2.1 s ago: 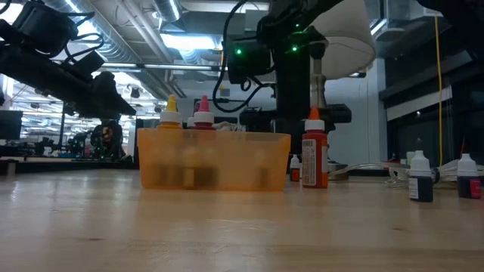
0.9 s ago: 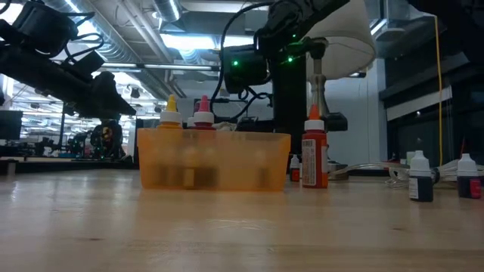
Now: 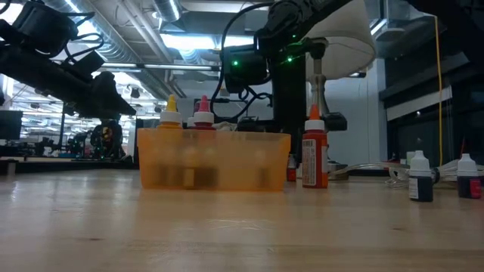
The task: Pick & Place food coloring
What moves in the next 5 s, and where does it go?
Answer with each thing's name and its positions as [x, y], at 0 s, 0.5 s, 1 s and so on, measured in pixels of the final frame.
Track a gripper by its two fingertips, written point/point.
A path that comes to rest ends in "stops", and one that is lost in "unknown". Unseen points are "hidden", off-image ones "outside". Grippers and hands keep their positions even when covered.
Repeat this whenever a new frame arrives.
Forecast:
small red-label dropper bottle: [291, 168] [282, 141] [262, 128] [242, 115] [230, 121] [224, 140] [221, 149] [220, 153] [219, 156] hidden hidden
robot's right gripper: [288, 171]/[298, 171] [281, 143]/[288, 143] [244, 102]/[250, 103] [233, 93]/[241, 94] [225, 121]/[233, 121] [221, 135]/[229, 134] [218, 145]/[226, 144] [219, 148]/[227, 147] [217, 151]/[228, 149] [225, 148]/[236, 145] [241, 76]/[256, 79]

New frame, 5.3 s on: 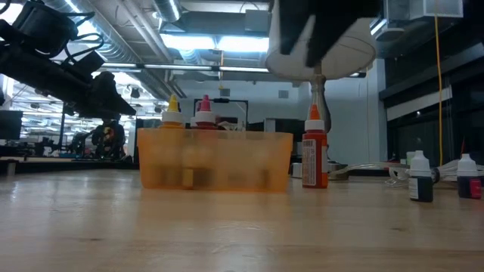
small dark blue dropper bottle: [420, 178] [420, 178] [420, 178] [420, 178] [419, 178] [386, 158] [334, 124] [281, 91] [264, 106] [256, 132] [251, 156]
robot's right gripper: [279, 58]/[305, 70] [347, 89]/[375, 93] [395, 140]/[426, 138] [410, 178]/[440, 173] [409, 176]/[427, 173] [412, 171]/[418, 170] [328, 100]/[333, 103] [273, 75]/[277, 78] [266, 106]/[269, 108] [247, 120]/[250, 122] [248, 149]/[250, 149]

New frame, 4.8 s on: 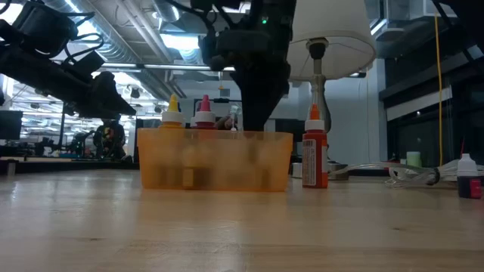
small dark blue dropper bottle: [251, 147] [255, 165] [256, 168] stops
small pink-label dropper bottle: [468, 178] [468, 178] [468, 178] [468, 178] [468, 178] [468, 178] [468, 178] [468, 178] [470, 178] [434, 131] [384, 92]
robot's right gripper: [249, 136]/[251, 137] [248, 155]/[251, 155] [247, 154]/[254, 155] [233, 88]/[244, 94] [281, 58]/[302, 77] [390, 112]/[417, 122] [445, 168]/[474, 171] [459, 185]/[482, 186] [468, 185]/[475, 185] [441, 145]/[447, 147] [386, 89]/[391, 92]

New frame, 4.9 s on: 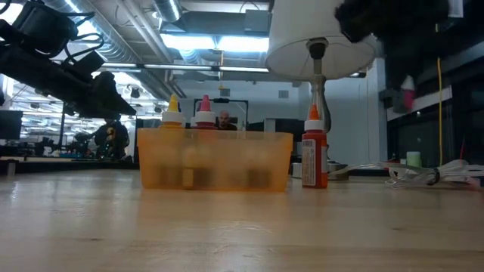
small pink-label dropper bottle: [405, 93] [304, 86] [287, 117] [271, 148] [261, 166] hidden hidden hidden hidden hidden hidden
robot's right gripper: [403, 98]/[408, 102] [306, 83]/[311, 86] [262, 126]/[266, 127] [261, 155]/[265, 155] [259, 169]/[265, 168] [249, 151]/[258, 151] [252, 95]/[271, 105] [309, 81]/[337, 95] [435, 124]/[465, 130] outside outside

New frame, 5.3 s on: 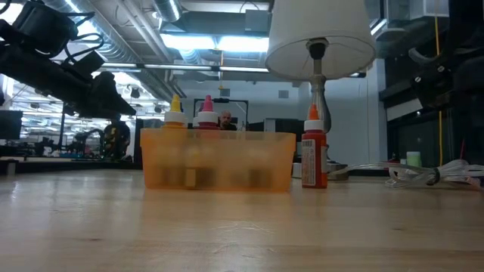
small dark white-capped bottle: hidden hidden hidden [434, 100] [326, 67] [269, 86] [250, 130] [244, 157] [240, 169] [238, 162] [244, 156]
robot's right gripper: outside outside outside [426, 93]/[434, 98] [332, 66]/[339, 72] [259, 77]/[266, 82] [249, 125]/[255, 126] [243, 158]/[249, 158] [244, 171]/[250, 170] [240, 167]/[246, 166] [249, 154]/[255, 153]

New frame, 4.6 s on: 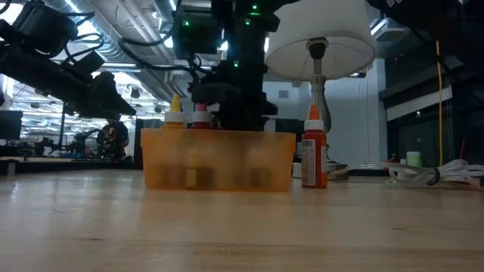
small dark white-capped bottle: [237, 160] [245, 155] [243, 165] [242, 169] [242, 169] hidden hidden hidden hidden hidden hidden
robot's right gripper: [237, 164]/[243, 163] [249, 154]/[255, 153] [249, 167]/[256, 166] [250, 172]/[257, 170] [249, 172]/[259, 169] [250, 118]/[262, 119] [274, 87]/[294, 88] [303, 117]/[324, 116] [303, 138]/[323, 136] [307, 138]/[320, 137] [307, 138]/[320, 137]

